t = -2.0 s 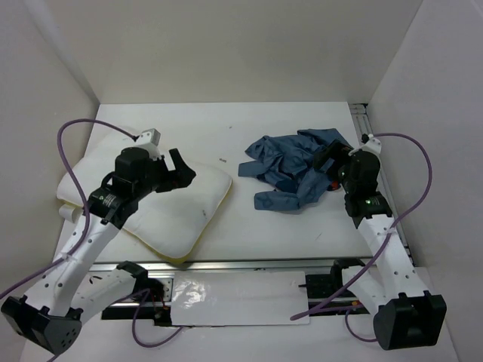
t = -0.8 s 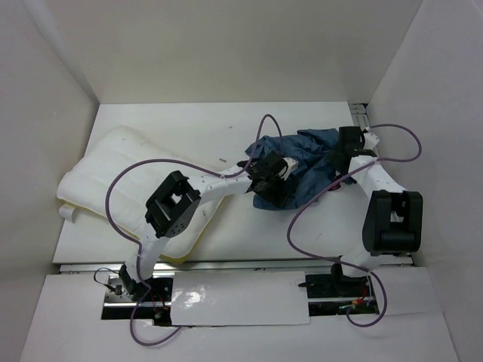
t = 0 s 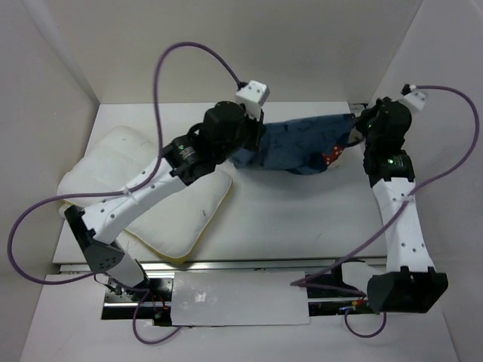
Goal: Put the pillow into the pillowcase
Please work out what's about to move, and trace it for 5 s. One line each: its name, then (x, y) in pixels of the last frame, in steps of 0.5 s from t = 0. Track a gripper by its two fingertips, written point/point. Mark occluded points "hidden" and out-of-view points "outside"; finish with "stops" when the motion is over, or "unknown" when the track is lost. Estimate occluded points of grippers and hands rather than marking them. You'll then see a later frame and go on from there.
blue cartoon-print pillowcase: (297, 144) (287, 160) (263, 189) (261, 189) (260, 189) (277, 126) (288, 91) (297, 118) (282, 97) (285, 74) (294, 108)
robot's left gripper: (264, 129)/(264, 129) (223, 132)/(223, 132) (175, 168)/(175, 168) (170, 172)/(170, 172) (172, 171)/(172, 171) (177, 114)/(177, 114) (144, 58)/(144, 58) (164, 53)/(164, 53) (195, 61)/(195, 61) (183, 42)/(183, 42) (231, 182)/(231, 182)
robot's right gripper: (367, 112)/(367, 112) (334, 120)/(340, 121) (326, 163)/(348, 176) (330, 185)/(349, 202) (330, 199)/(333, 204) (361, 117)/(361, 117) (481, 37)/(481, 37) (441, 42)/(441, 42) (374, 43)/(374, 43) (437, 25)/(437, 25) (380, 148)/(380, 148)

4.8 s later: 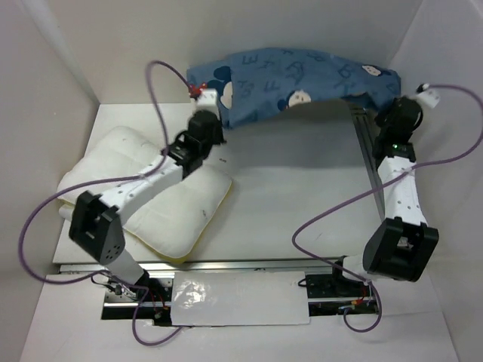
white pillow with yellow trim: (146, 192) (146, 194) (146, 195) (145, 195) (146, 195) (146, 195) (145, 194) (137, 181) (133, 173) stops
blue cartoon-print pillowcase: (291, 83) (298, 137) (302, 167) stops
robot's left gripper: (220, 127)/(220, 127) (246, 204)/(246, 204) (232, 220)/(249, 226) (183, 195)/(209, 192) (170, 215)/(195, 213) (181, 204)/(206, 203) (183, 220)/(190, 219) (166, 188)/(166, 188) (159, 177)/(159, 177) (160, 180)/(160, 180) (162, 181)/(162, 181)
robot's right gripper: (391, 110)/(391, 110) (394, 165)/(394, 165) (386, 164)/(403, 184) (323, 150)/(348, 158) (276, 164)/(300, 163) (260, 170)/(283, 167) (249, 168)/(271, 163) (248, 176)/(267, 170) (254, 178)/(267, 174) (244, 182)/(254, 178) (250, 185)/(258, 183)

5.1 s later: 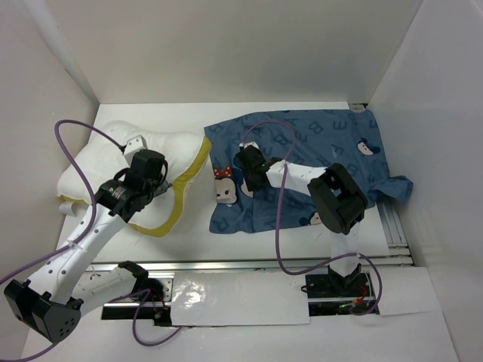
white pillow with yellow trim: (134, 174) (139, 174) (168, 184) (178, 177) (188, 169) (197, 161) (199, 154) (199, 146) (206, 143) (205, 150) (205, 151)
blue cartoon-print pillowcase: (300, 168) (300, 168) (304, 169) (306, 169) (309, 170) (311, 170) (315, 167) stops
robot's left gripper: (162, 181)/(162, 181) (172, 180)/(172, 180) (210, 200)/(210, 200) (235, 175)/(235, 175) (237, 162)/(258, 171) (212, 176)/(236, 185) (230, 204)/(233, 206) (232, 173)/(232, 173) (256, 180)/(256, 180) (221, 183)/(244, 184) (222, 197)/(241, 212)
robot's right gripper: (252, 187)/(256, 185) (256, 179)/(256, 179) (262, 172)/(262, 172) (254, 176)/(254, 176) (265, 180)/(265, 180) (266, 179)/(266, 179) (263, 181)/(263, 181) (257, 187)/(257, 187) (253, 186)/(253, 186) (262, 186)/(262, 186) (257, 185)/(257, 185)

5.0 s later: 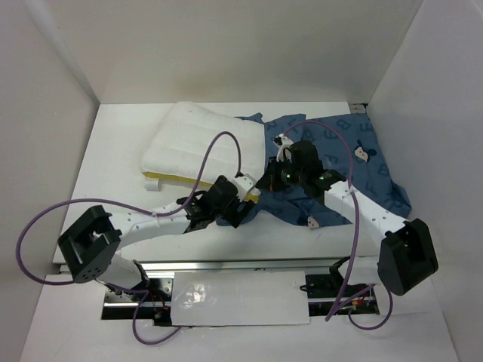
white pillow with yellow trim: (205, 151) (210, 148) (213, 150) (215, 154) (214, 157) (214, 158) (215, 156) (217, 157) (214, 164) (208, 170) (204, 170)
blue cartoon-print pillowcase: (316, 170) (319, 166) (319, 169) (318, 175) (315, 180) (314, 181) (314, 181) (314, 183) (312, 178) (308, 168) (305, 161)
robot's left gripper: (225, 196)/(243, 212) (248, 183)/(248, 183) (255, 165)/(255, 165) (243, 194)/(252, 197) (195, 176)/(221, 174) (212, 137)/(235, 138) (234, 145)/(246, 147) (241, 146)/(241, 146) (236, 154)/(236, 154) (231, 149)/(231, 149) (224, 142)/(224, 142)
robot's right gripper: (257, 185)/(257, 185) (261, 177)/(261, 177) (252, 176)/(252, 176) (251, 194)/(251, 194) (249, 190)/(263, 187) (266, 138)/(286, 139) (260, 130)/(273, 130) (273, 133)/(273, 133) (262, 130)/(262, 130) (227, 129)/(227, 129) (216, 122)/(218, 123)

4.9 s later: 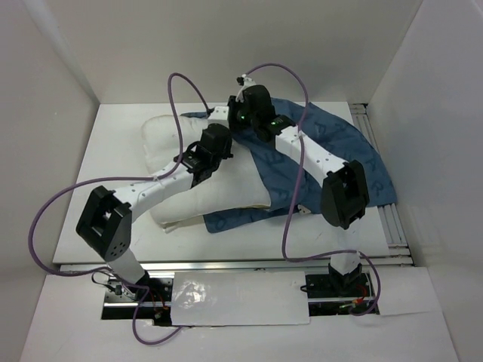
white pillow with yellow trim: (205, 170) (204, 170) (204, 170) (204, 167) (205, 163) (208, 160) (205, 162) stops
blue cartoon-print pillowcase: (305, 161) (305, 161) (306, 162) (306, 162) (305, 161) (303, 160) (301, 166) (299, 172) (297, 176) stops
robot's left gripper: (225, 142)/(225, 142) (199, 148)/(222, 145) (215, 195)/(236, 209) (215, 196)/(216, 196) (218, 193)/(218, 193) (224, 179)/(224, 179) (213, 188)/(224, 188) (179, 181)/(203, 175) (182, 165)/(200, 160) (196, 161)/(196, 161) (196, 161)/(196, 161)
robot's right gripper: (216, 123)/(216, 123) (217, 127)/(234, 129) (253, 162)/(274, 162) (255, 210)/(274, 205) (264, 196)/(264, 196) (230, 190)/(230, 190) (219, 210)/(224, 203) (239, 179)/(258, 171) (233, 135)/(248, 131) (229, 131)/(242, 127) (223, 130)/(236, 125)

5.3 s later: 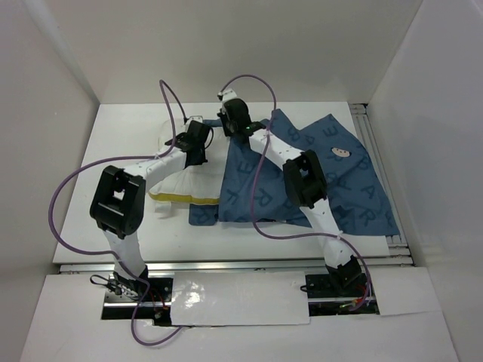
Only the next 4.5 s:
white pillow with yellow trim: (204, 164) (201, 157) (200, 159) (206, 165) (216, 170) (217, 170) (216, 170) (216, 171) (216, 172) (220, 169)
blue cartoon-print pillowcase: (297, 176) (290, 163) (281, 152) (282, 147) (288, 144) (289, 144) (289, 144) (289, 145) (287, 148) (286, 151)
robot's left gripper: (197, 160)/(197, 160) (206, 155)/(206, 155) (203, 152)/(203, 152) (211, 162)/(211, 162) (196, 151)/(218, 155) (206, 192)/(226, 205) (209, 196)/(209, 196) (217, 193)/(217, 193) (221, 194)/(221, 194) (231, 180)/(231, 180)
robot's right gripper: (226, 126)/(226, 126) (206, 117)/(206, 117) (191, 112)/(191, 112) (190, 139)/(190, 139) (192, 133)/(211, 129) (249, 118)/(272, 118) (255, 184)/(276, 181) (254, 200)/(274, 196) (271, 181)/(271, 181) (231, 184)/(231, 184)

